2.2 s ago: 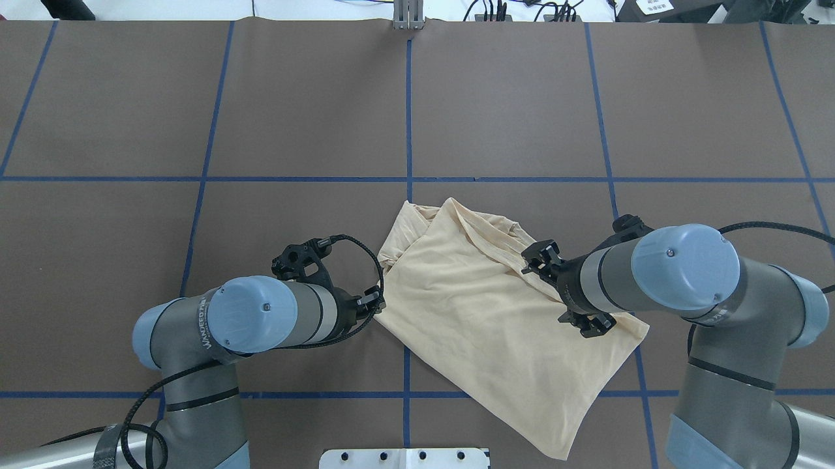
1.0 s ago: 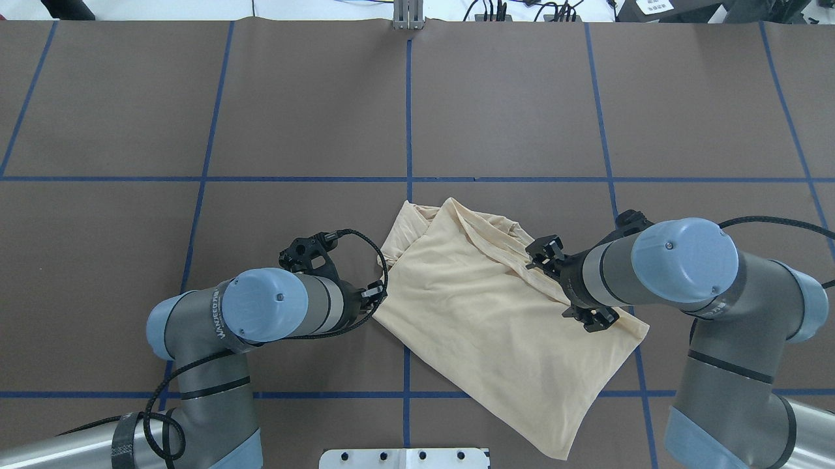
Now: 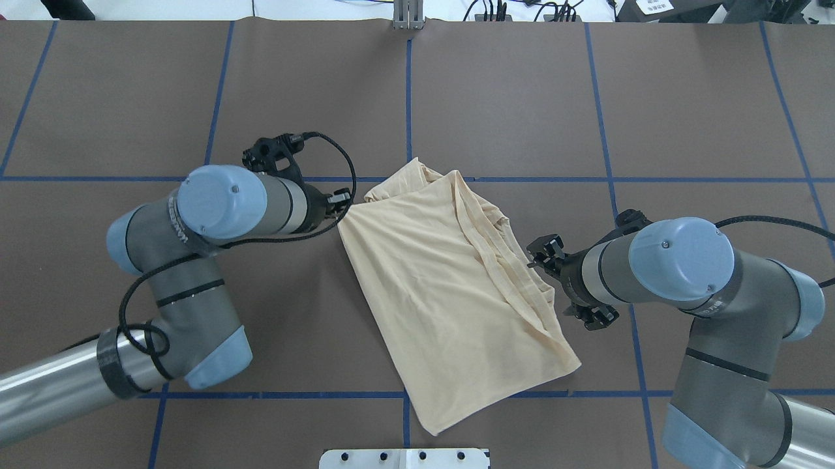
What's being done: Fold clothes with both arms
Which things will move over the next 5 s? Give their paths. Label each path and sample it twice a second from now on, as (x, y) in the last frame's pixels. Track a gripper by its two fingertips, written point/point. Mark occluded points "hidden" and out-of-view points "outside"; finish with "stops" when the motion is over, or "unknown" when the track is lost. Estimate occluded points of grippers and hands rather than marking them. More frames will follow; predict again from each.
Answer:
cream shirt: (453, 293) (394, 240) (389, 234) stops
robot's left gripper: (337, 211)/(338, 210) (320, 129)/(322, 128) (289, 96)/(306, 92) stops
robot's right gripper: (533, 265)/(566, 308) (504, 256)/(536, 298) (463, 262)/(492, 303) (435, 303)/(461, 347) (438, 308)/(463, 350) (435, 284)/(458, 325) (434, 289)/(457, 330) (434, 304)/(459, 345) (436, 305)/(460, 344) (438, 309)/(455, 338) (444, 315)/(446, 317)

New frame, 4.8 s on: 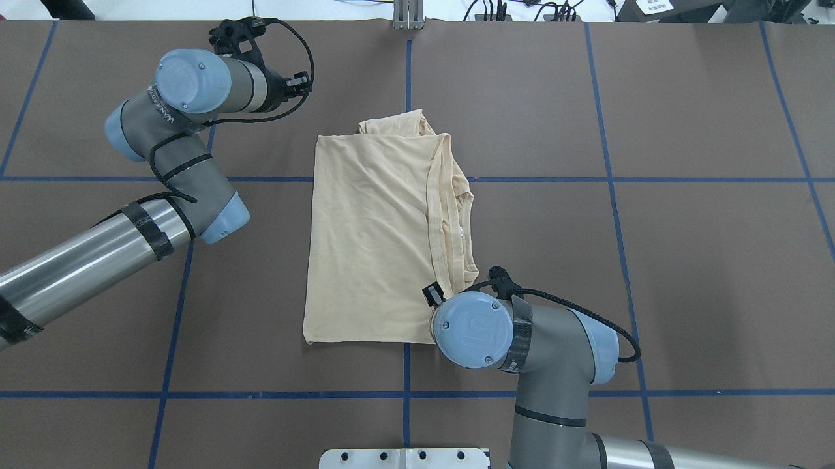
cream shirt: (389, 234) (389, 231) (391, 232) (393, 237) (393, 238) (393, 238) (393, 238) (393, 238) (393, 238) (396, 248) (398, 251)
robot's left gripper: (287, 96)/(306, 90) (288, 95)/(307, 89) (287, 146)/(305, 137) (296, 259)/(315, 244) (309, 322)/(330, 306) (308, 345)/(329, 329) (311, 346)/(327, 333) (313, 351)/(328, 341) (322, 347)/(322, 347) (323, 352)/(323, 352) (317, 333)/(317, 333)
robot's right gripper: (443, 318)/(448, 326) (444, 308)/(445, 310) (450, 311)/(451, 313) (453, 325)/(454, 327) (452, 328)/(453, 330) (452, 328)/(453, 330) (452, 328)/(453, 330) (451, 328)/(453, 330) (452, 328)/(453, 330) (459, 329)/(460, 331) (470, 302)/(471, 304)

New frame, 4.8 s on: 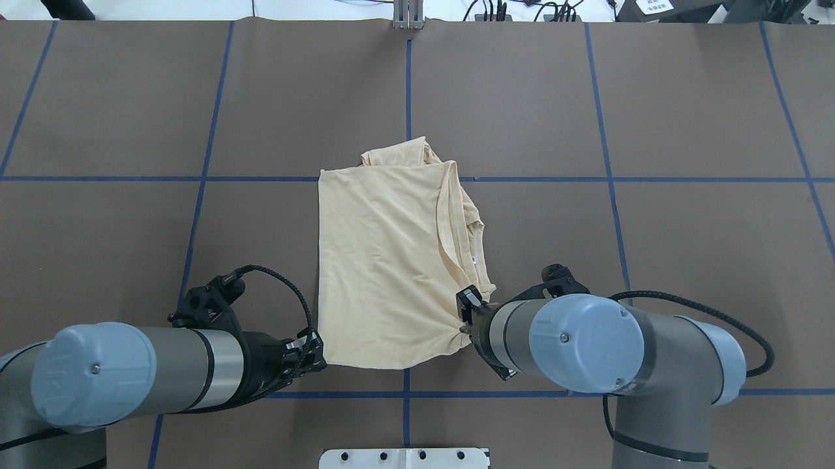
cream shirt: (399, 261) (396, 237) (393, 214) (398, 208) stops
robot's left gripper: (322, 357)/(322, 357) (310, 252)/(310, 252) (296, 177)/(296, 177) (296, 153)/(303, 149) (278, 131)/(295, 119) (233, 100)/(253, 94) (87, 45)/(111, 49) outside outside outside outside
robot's right gripper: (467, 326)/(468, 329) (462, 243)/(463, 245) (447, 187)/(449, 189) (448, 161)/(449, 163) (434, 81)/(460, 108) (497, 39)/(536, 66) (648, 26)/(697, 42) (790, 53)/outside outside outside outside

